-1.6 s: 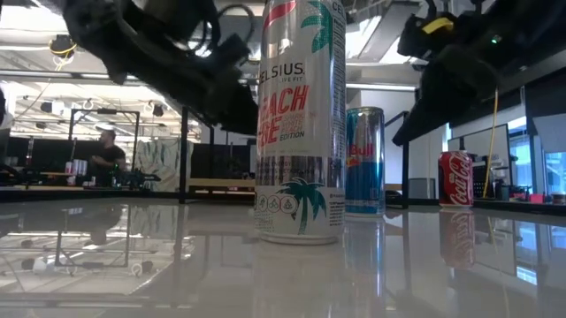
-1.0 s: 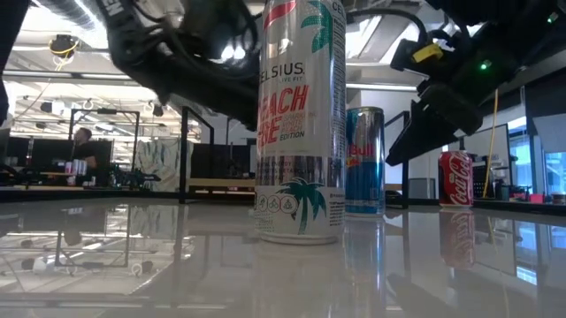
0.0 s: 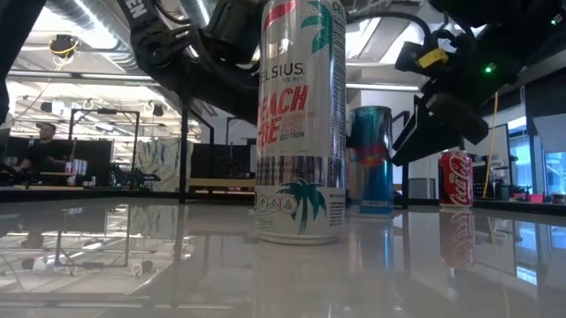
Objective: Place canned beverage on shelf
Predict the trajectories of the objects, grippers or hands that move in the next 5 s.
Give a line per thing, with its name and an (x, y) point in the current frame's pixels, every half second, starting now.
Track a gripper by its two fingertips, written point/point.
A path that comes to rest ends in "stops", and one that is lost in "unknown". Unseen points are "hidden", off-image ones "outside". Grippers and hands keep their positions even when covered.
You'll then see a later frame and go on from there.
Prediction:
blue Red Bull can: (371, 162) (370, 162) (369, 162) (369, 162) (369, 162) (362, 151) (355, 141) hidden hidden hidden hidden
robot's left gripper: (335, 144)/(351, 145) (305, 134)/(318, 142) (266, 123)/(270, 121) (258, 136)/(257, 133) stops
robot's right gripper: (392, 163)/(394, 151) (397, 149)/(397, 140) (395, 95)/(394, 96) (360, 99)/(365, 105) (357, 123)/(362, 130) (354, 125)/(357, 126) (324, 73)/(331, 79) (312, 70)/(319, 74) (307, 109)/(315, 111) (302, 124)/(310, 124) (302, 120)/(313, 121)

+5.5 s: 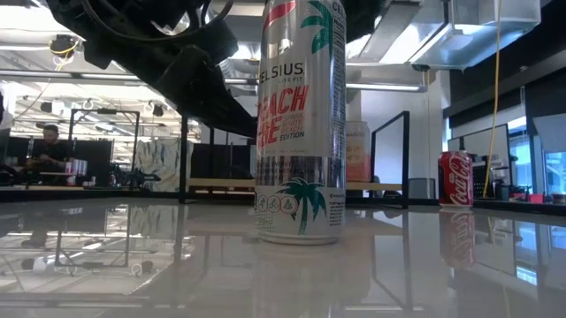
white Celsius can: (301, 115) (301, 115) (301, 115) (303, 114) (305, 112) (302, 120) (301, 122) (293, 124) (281, 132) (278, 133) (283, 133)
robot's left gripper: (259, 135)/(258, 130) (248, 132)/(234, 123) (228, 115)/(198, 91) (205, 102)/(159, 74) (205, 102)/(160, 74) (224, 101)/(196, 77) (255, 134)/(231, 115) (259, 122)/(227, 97) (246, 112)/(195, 76) (238, 149)/(231, 145) (250, 136)/(214, 114)
robot's right gripper: (323, 38)/(328, 51) (392, 20)/(380, 47) outside/(331, 35) outside/(284, 41) outside/(274, 43) outside (401, 81)/(375, 113) (317, 122)/(326, 140) (315, 127)/(326, 137) (316, 115)/(324, 130) (322, 139)/(328, 143)

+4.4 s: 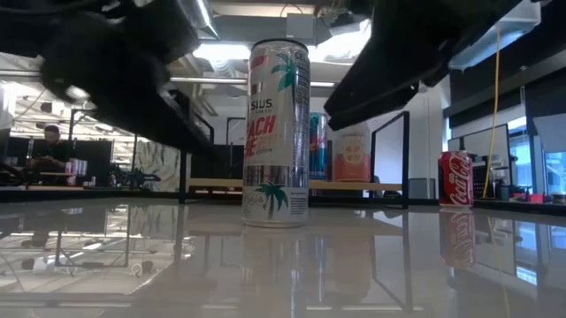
white Celsius can: (277, 133) (282, 133) (286, 133) (292, 134) (290, 135) (288, 137) (288, 137) (288, 137) (285, 138) stops
robot's left gripper: (222, 158)/(211, 152) (253, 140)/(222, 122) (241, 138)/(213, 115) (260, 119)/(236, 99) (233, 130)/(207, 112) (212, 70)/(176, 30) (265, 11)/outside (300, 58)/(293, 30) (304, 74)/(300, 47) (296, 46)/(289, 15) (300, 51)/(283, 7)
robot's right gripper: (326, 114)/(331, 129) (311, 128)/(320, 135) (339, 96)/(341, 112) (315, 122)/(323, 129) (353, 64)/(350, 96) (345, 45)/(342, 83) (390, 55)/(376, 85) (414, 52)/(397, 82) (406, 53)/(392, 81) stops

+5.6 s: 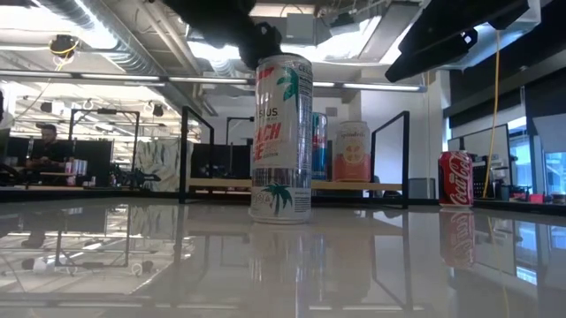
white Celsius can: (281, 139) (281, 139) (278, 120) (271, 109) (263, 101) (265, 118) (272, 133) (276, 147) stops
robot's left gripper: (296, 78)/(270, 53) (301, 99)/(277, 79) (296, 86)/(291, 68) (272, 48)/(280, 36) (262, 76)/(271, 69) (266, 92)/(276, 88) (272, 110)/(280, 105) (278, 124)/(287, 120) (279, 122)/(289, 120) (279, 110)/(289, 106) (272, 68)/(281, 61)
robot's right gripper: (400, 54)/(389, 79) (398, 54)/(389, 79) (396, 55)/(387, 78) (393, 58)/(385, 76) (385, 63)/(380, 71) (371, 57)/(376, 58) (353, 76)/(363, 73) (352, 80)/(362, 78) stops

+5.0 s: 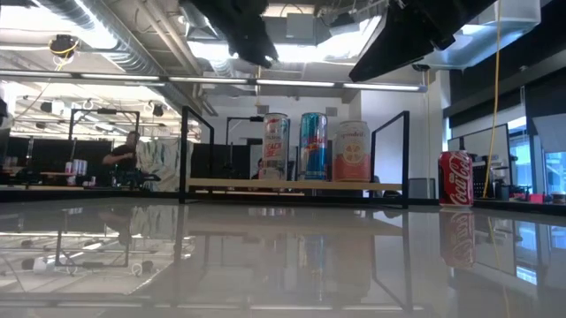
robot's left gripper: (271, 65)/(278, 58) (238, 69)/(237, 53) (193, 9)/outside (33, 14)/outside outside outside outside outside outside outside outside
robot's right gripper: (351, 79)/(359, 80) (350, 77)/(355, 76) (349, 70)/(350, 75) (305, 14)/(313, 37) outside outside outside outside outside outside outside

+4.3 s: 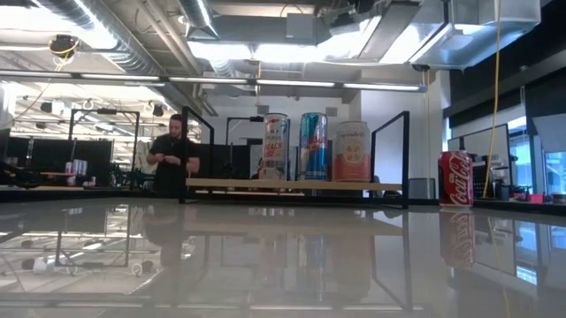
white Celsius can: hidden hidden hidden hidden hidden hidden hidden hidden hidden (192, 97) (196, 117)
robot's left gripper: outside outside outside outside outside outside outside outside (156, 13)/outside (204, 82)/(184, 62) (217, 94)/(195, 69)
robot's right gripper: outside outside outside outside outside/(289, 5) outside/(289, 5) outside/(289, 5) outside outside/(325, 2) outside/(324, 16) outside/(326, 20)

